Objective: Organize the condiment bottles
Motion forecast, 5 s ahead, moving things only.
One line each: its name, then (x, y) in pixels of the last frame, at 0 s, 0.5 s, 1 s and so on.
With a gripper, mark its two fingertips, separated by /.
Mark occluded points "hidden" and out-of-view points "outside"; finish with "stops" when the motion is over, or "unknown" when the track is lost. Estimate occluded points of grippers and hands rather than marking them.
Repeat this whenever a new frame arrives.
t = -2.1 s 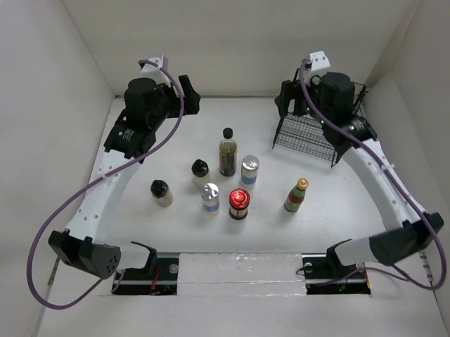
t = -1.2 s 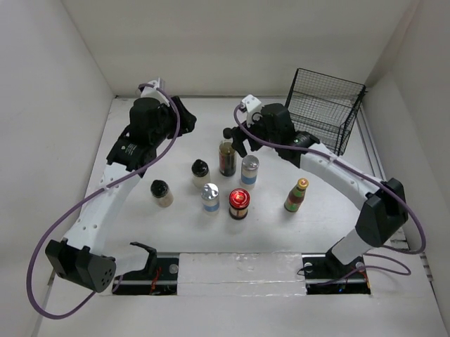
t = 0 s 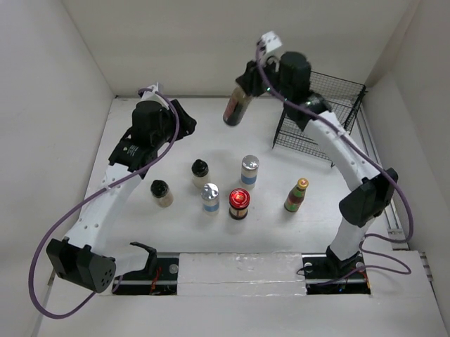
tall dark sauce bottle with black cap: (239, 103) (294, 77) (317, 67) (317, 69) (315, 77) (309, 90) (307, 95) stops
green-labelled sauce bottle with yellow cap: (296, 196) (296, 196) (296, 196) (296, 196) (296, 196) (296, 196) (296, 196) (296, 196) (296, 196) (297, 196) (312, 167)
robot's left gripper: (182, 126)/(195, 121) (185, 128)/(198, 124) (189, 130)/(201, 126) (191, 130)/(203, 126) (192, 129)/(204, 125) (192, 129)/(204, 125) (191, 129)/(206, 124) (200, 126)/(202, 125) (205, 121)/(216, 120) (208, 122)/(219, 121) (209, 122)/(219, 121)
robot's right gripper: (238, 78)/(245, 74) (309, 8)/(320, 7) (331, 15)/(341, 15) (322, 28)/(331, 28) (316, 42)/(325, 41) (309, 64)/(317, 64) (302, 61)/(324, 60) (309, 80)/(309, 80) (294, 168)/(320, 167) (293, 184)/(309, 183) (305, 170)/(316, 169)

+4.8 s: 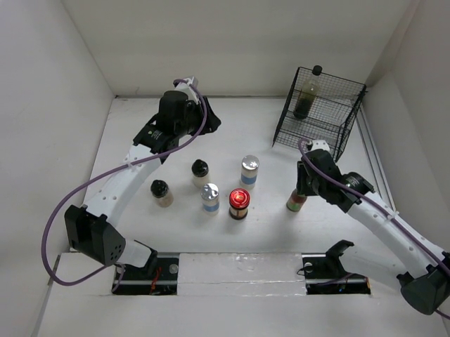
green-labelled sauce bottle with yellow cap: (299, 195) (335, 118) (340, 78) (338, 86) (324, 106) stops
blue-labelled shaker with silver lid: (249, 172) (249, 172) (249, 172) (249, 172) (249, 172) (249, 172) (249, 172) (249, 172) (252, 171) (299, 105) (304, 98)
robot's left gripper: (209, 122)/(219, 121) (212, 132)/(223, 131) (211, 137)/(222, 136) (211, 137)/(222, 136) (213, 136)/(223, 135) (213, 132)/(223, 131) (213, 124)/(216, 123) stops
robot's right gripper: (299, 184)/(309, 184) (339, 99)/(351, 100) (348, 58)/(358, 60) (343, 68)/(353, 70) (324, 92)/(334, 94) (323, 86)/(339, 88) (270, 116)/(283, 113) (244, 164)/(264, 154) (244, 167)/(258, 161) (291, 99)/(307, 98) (303, 84)/(318, 85)

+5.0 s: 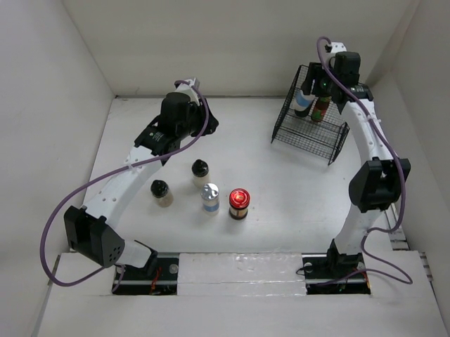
blue-labelled shaker with silver lid: (304, 98) (302, 107) (298, 114) stops
blue-labelled shaker with silver lid: (210, 199) (210, 199) (210, 199) (210, 199) (210, 199) (211, 199) (217, 189) (281, 104) (331, 97) (329, 98) (325, 103)
robot's left gripper: (210, 122)/(217, 122) (210, 122)/(217, 122) (211, 122)/(219, 121) (211, 102)/(214, 101) (177, 102)/(201, 95) (168, 112)/(193, 103) (168, 121)/(192, 112) (197, 121)/(221, 116) (212, 125)/(235, 124) stops
robot's right gripper: (302, 86)/(318, 86) (298, 100)/(313, 99) (289, 104)/(309, 104) (259, 132)/(266, 128) (213, 197)/(224, 175) (207, 203)/(215, 181) (209, 194)/(216, 179) (296, 87)/(316, 82) (335, 86)/(354, 86) (330, 80)/(348, 80) (324, 90)/(341, 89)

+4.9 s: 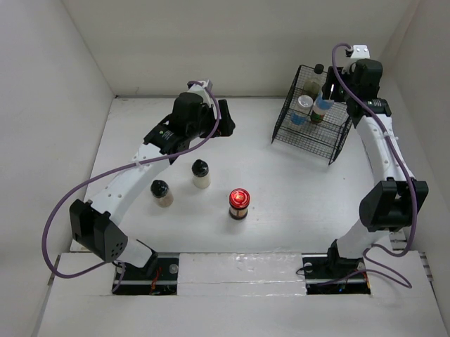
blue-labelled shaker with silver lid: (325, 102) (326, 109) (316, 118) stops
dark jar with red lid: (239, 204) (239, 204) (239, 204) (239, 204) (239, 204) (239, 204) (239, 204) (248, 194) (337, 108) (344, 110) (338, 118)
robot's left gripper: (211, 125)/(234, 125) (211, 125)/(234, 125) (211, 125)/(234, 125) (210, 125)/(233, 124) (214, 124)/(222, 123) (192, 108)/(217, 106) (197, 115)/(221, 114) (204, 122)/(227, 121) (233, 133)/(257, 139) (237, 135)/(260, 142) (238, 136)/(261, 143)
robot's right gripper: (324, 87)/(342, 87) (323, 98)/(339, 99) (311, 106)/(327, 106) (312, 102)/(335, 101) (252, 155)/(268, 143) (232, 209)/(243, 187) (231, 211)/(242, 191) (242, 194)/(254, 180) (334, 97)/(356, 97) (341, 99)/(361, 101) (334, 108)/(353, 110)

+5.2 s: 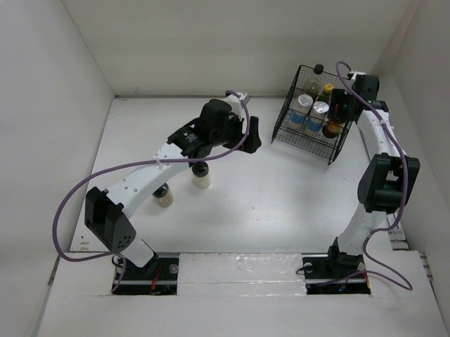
white spice bottle with black cap: (201, 173) (201, 173) (201, 173) (201, 173) (201, 173) (215, 162) (258, 134) (294, 118) (295, 122) (291, 128) (291, 128)
robot's left gripper: (237, 136)/(260, 143) (236, 136)/(259, 142) (235, 126)/(247, 128) (190, 91)/(209, 87) (160, 98)/(181, 91) (169, 109)/(191, 103) (180, 99)/(204, 95) (195, 102)/(218, 99) (198, 102)/(221, 99) (199, 106)/(221, 103) (178, 88)/(201, 80)
robot's right gripper: (329, 114)/(347, 116) (327, 114)/(348, 116) (323, 100)/(323, 100) (207, 176)/(221, 158) (194, 171)/(204, 158) (198, 163)/(203, 159) (270, 109)/(277, 107) (296, 105)/(303, 104) (297, 109)/(304, 108) (286, 117)/(301, 115) (247, 126)/(249, 125)

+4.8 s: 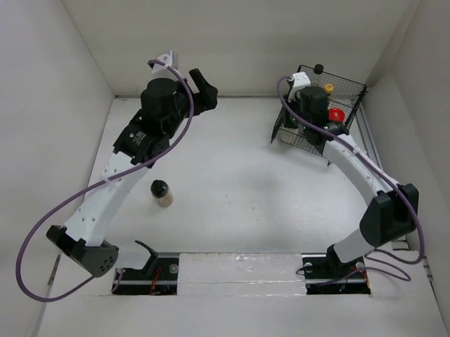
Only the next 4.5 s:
tan spice bottle with black cap: (162, 193) (162, 193) (162, 193) (162, 193) (232, 145) (326, 121) (324, 125) (320, 134) (316, 138) (316, 139)
robot's left gripper: (192, 95)/(215, 89) (139, 86)/(161, 73) (143, 100)/(167, 88) (143, 109)/(167, 98) (177, 100)/(203, 93) (232, 125)/(258, 126) (229, 125)/(255, 128) (227, 128)/(254, 131) (229, 134)/(255, 138) (224, 127)/(251, 131)
robot's right gripper: (280, 113)/(282, 113) (183, 181)/(193, 163) (149, 188)/(155, 172) (153, 186)/(155, 180) (232, 132)/(237, 127) (331, 100)/(338, 100) (327, 107)/(334, 106) (320, 118)/(327, 117) (308, 125)/(328, 124) (296, 109)/(322, 105)

